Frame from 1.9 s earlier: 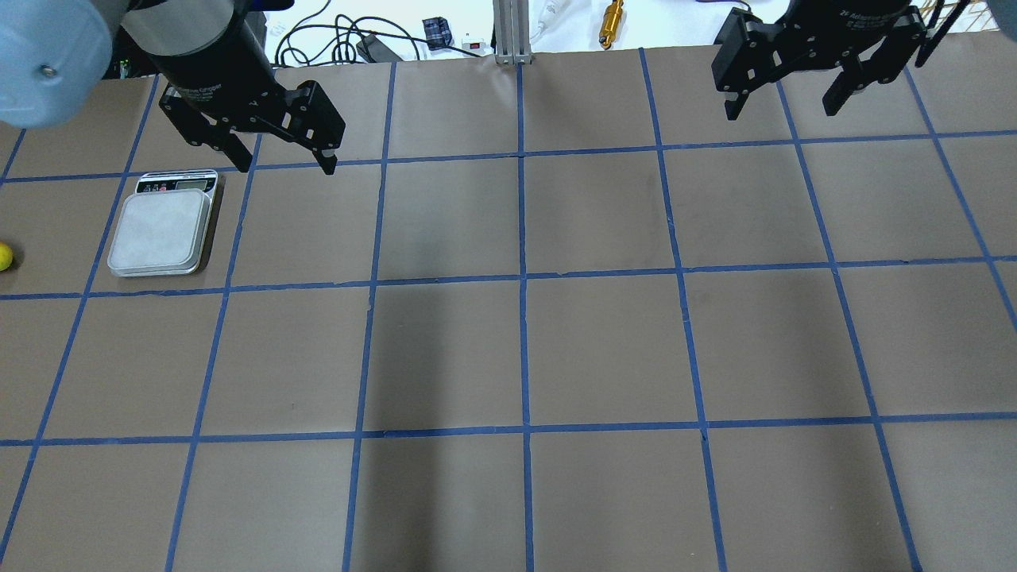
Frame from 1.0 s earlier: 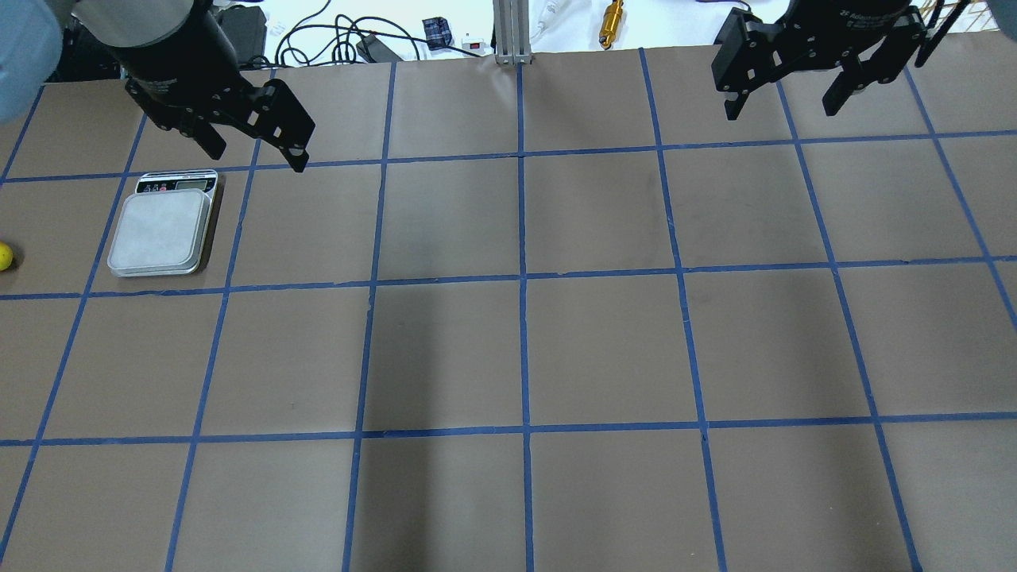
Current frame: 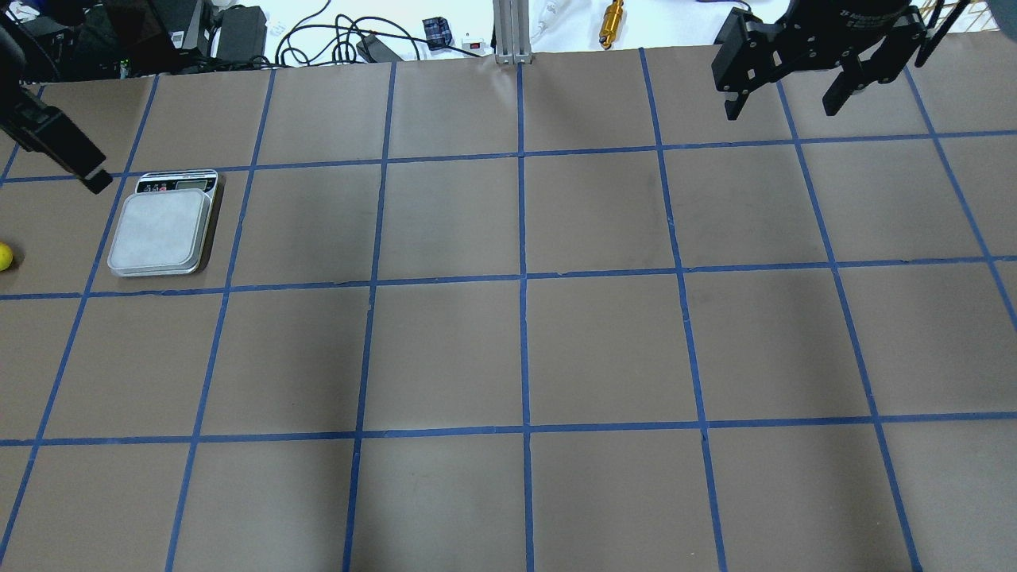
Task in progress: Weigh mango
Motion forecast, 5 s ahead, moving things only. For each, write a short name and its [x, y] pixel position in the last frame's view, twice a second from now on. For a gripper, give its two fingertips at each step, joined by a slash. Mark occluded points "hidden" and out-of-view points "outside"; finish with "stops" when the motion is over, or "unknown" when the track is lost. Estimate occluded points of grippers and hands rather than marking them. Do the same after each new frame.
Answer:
robot's left gripper: [36, 148]/[98, 186] outside outside outside outside outside outside outside outside outside outside

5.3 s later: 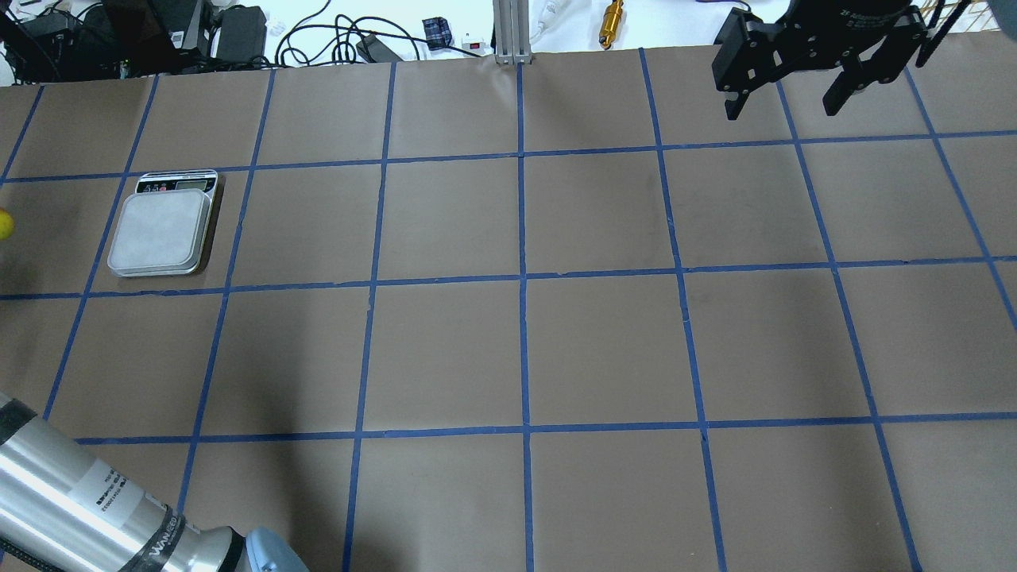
red and yellow mango: [3, 224] [36, 198] [98, 194] [144, 200] [147, 204] stops
robot's left gripper: outside [43, 193]/[30, 224] [123, 191]/[112, 220] [152, 198]/[142, 226] [159, 203]/[149, 233] [148, 190]/[133, 233] [110, 178]/[94, 225] [56, 166]/[42, 220] [27, 186]/[31, 241] [67, 187]/[110, 226] [162, 185]/[231, 203]

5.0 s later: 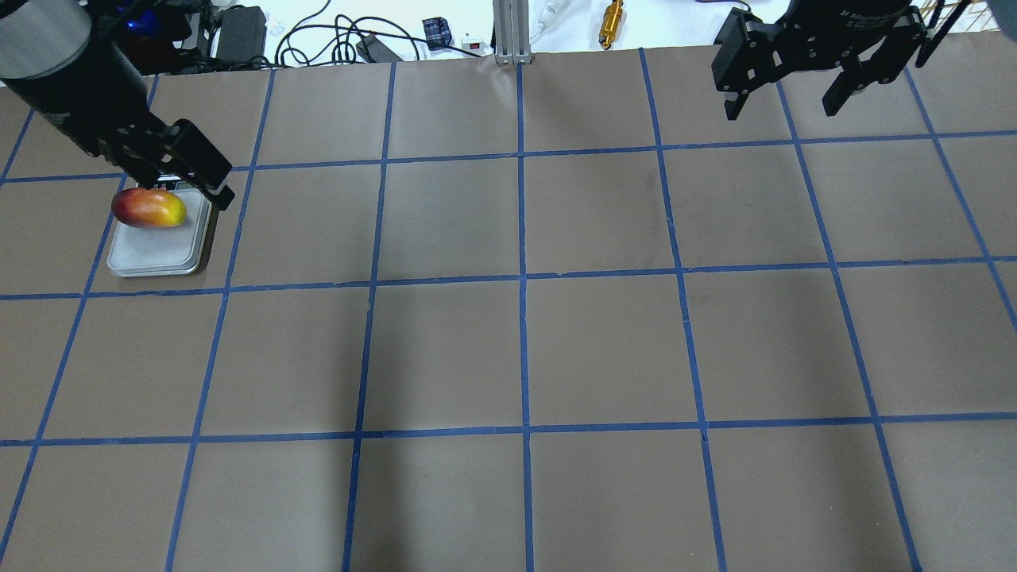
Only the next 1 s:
robot's left gripper: [159, 184]/[227, 203] [238, 194]/[317, 196] [255, 185]/[335, 185]

